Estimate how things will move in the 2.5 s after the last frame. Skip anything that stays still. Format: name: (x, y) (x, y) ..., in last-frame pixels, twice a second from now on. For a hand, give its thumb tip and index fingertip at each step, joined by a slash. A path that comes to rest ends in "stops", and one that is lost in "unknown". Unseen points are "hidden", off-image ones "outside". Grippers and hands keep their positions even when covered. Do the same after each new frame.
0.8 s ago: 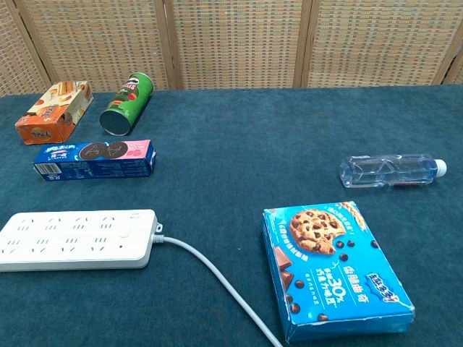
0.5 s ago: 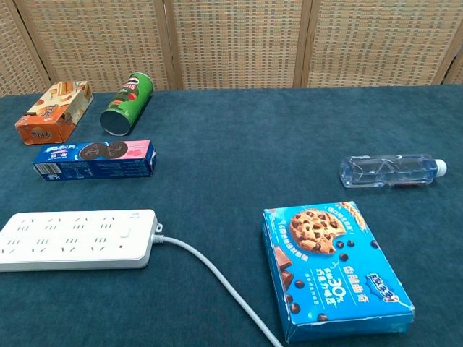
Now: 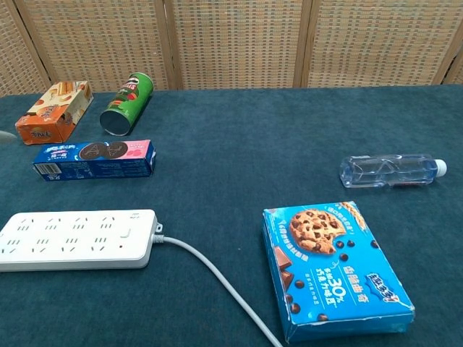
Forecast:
robot hand: (0, 170)/(16, 138) (53, 218)/(106, 207) (78, 231)/(125, 223) (83, 239)/(128, 232) (78, 236)/(124, 231) (0, 119)/(17, 78)

